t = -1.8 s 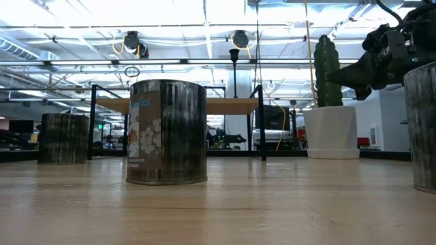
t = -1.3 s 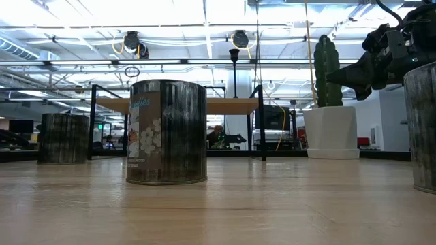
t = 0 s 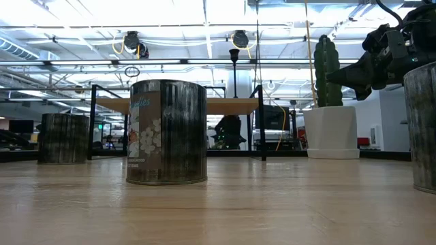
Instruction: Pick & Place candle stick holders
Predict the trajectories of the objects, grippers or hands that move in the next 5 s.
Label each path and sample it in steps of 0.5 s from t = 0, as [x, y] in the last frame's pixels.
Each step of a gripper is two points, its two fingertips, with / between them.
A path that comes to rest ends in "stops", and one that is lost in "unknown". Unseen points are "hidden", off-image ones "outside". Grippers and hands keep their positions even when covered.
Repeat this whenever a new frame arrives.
black candlestick holder: hidden hidden hidden hidden hidden hidden [5, 116] [58, 85] [119, 61] [164, 55] [186, 49]
robot's left gripper: outside outside outside outside outside outside outside [57, 10]/[58, 9] [112, 16]/[112, 15] [147, 21]/[147, 21] [171, 11]/[171, 10]
robot's right gripper: [327, 81]/[327, 81] [327, 81]/[327, 81] [327, 81]/[327, 81] [327, 81]/[327, 81] [327, 81]/[327, 81] [327, 81]/[327, 81] [326, 72]/[326, 72] [324, 45]/[324, 45] [294, 16]/[294, 16] [253, 5]/[252, 7] outside/[216, 10]

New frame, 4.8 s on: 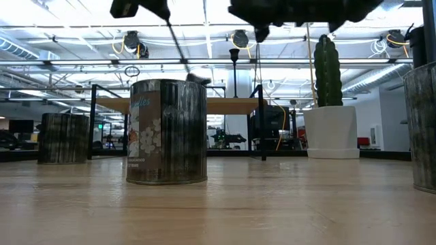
black candlestick holder: [181, 50] [194, 47] [207, 44] [221, 42] [230, 47] [229, 49] [227, 50] [228, 49] stops
robot's left gripper: [164, 14]/[165, 14] [176, 10]/[176, 10] [181, 16]/[182, 15] [196, 7]/[196, 7] [205, 14]/[205, 13] [204, 15]/[205, 14] [204, 17]/[204, 16] [204, 17]/[204, 16] [204, 17]/[204, 17] [204, 18]/[205, 16] [204, 19]/[207, 13]
robot's right gripper: [231, 5]/[228, 12] [201, 3]/[201, 16] [195, 1]/[197, 15] [195, 3]/[198, 17] [197, 12]/[200, 24] [197, 12]/[200, 24] [196, 11]/[199, 20] stops

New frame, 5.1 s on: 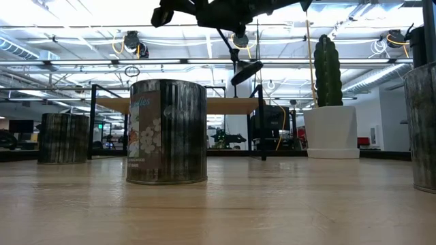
black candlestick holder: [230, 47] [231, 47] [231, 47] [229, 47] [228, 46] [225, 45] [225, 46] [224, 45] [224, 37] [223, 22] [219, 19]
robot's left gripper: [205, 19]/[208, 13] [206, 15]/[206, 14] [206, 15]/[206, 15] [206, 14]/[206, 14] [198, 9]/[198, 8] [198, 11]/[198, 10] [198, 11]/[198, 10] [195, 14]/[199, 4] [185, 8]/outside outside outside
robot's right gripper: [197, 14]/[198, 19] [197, 13]/[198, 19] [198, 16]/[199, 21] [199, 18]/[201, 24] [201, 22]/[202, 27] [199, 20]/[200, 22] [199, 20]/[200, 22] [199, 20]/[200, 21] [199, 20]/[200, 22] outside outside

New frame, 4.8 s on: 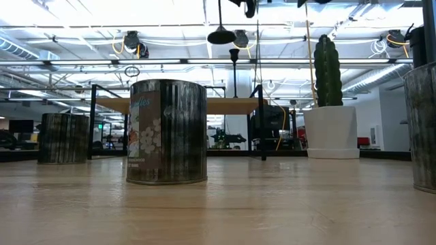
black candlestick holder: [221, 10] [215, 31] [210, 52] [206, 66] [204, 70] [202, 73] [202, 71] [202, 73] [197, 73] stops
robot's right gripper: outside [199, 7]/[200, 9] [196, 38]/[197, 39] [199, 46]/[200, 47] [200, 45]/[201, 45] [194, 51]/[195, 52] [194, 48]/[195, 49] [192, 51]/[194, 52] [191, 51]/[196, 53] [190, 48]/[198, 51] [188, 45]/[197, 49]

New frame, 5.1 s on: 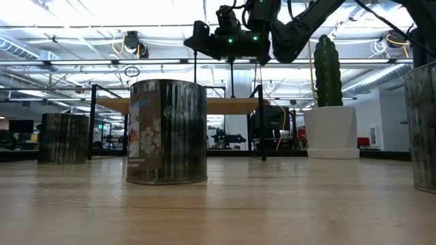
black candlestick holder: [196, 69] [196, 69] [196, 67] [197, 65] [199, 67] [190, 54] [189, 46] [190, 66] [193, 71] [195, 73] [196, 73]
robot's right gripper: [185, 42]/[195, 47] [187, 38]/[196, 44] [189, 41]/[194, 44] [188, 40]/[193, 42] [190, 44]/[195, 45] [181, 22]/[186, 24] [177, 18]/[181, 19] [175, 40]/[179, 40] [178, 49]/[183, 49] [180, 54]/[185, 54] [182, 56]/[188, 55]

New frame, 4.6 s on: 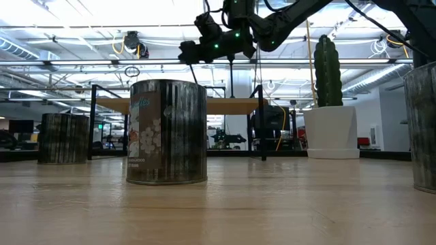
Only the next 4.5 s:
black candlestick holder: [195, 73] [197, 73] [199, 73] [201, 73] stops
robot's left gripper: outside outside outside outside outside outside outside [154, 1]/outside [151, 18]/outside [145, 26]/[140, 8]
robot's right gripper: [180, 56]/[185, 55] [182, 55]/[188, 54] [182, 48]/[190, 47] [183, 42]/[192, 41] [185, 33]/[194, 31] outside outside outside outside outside

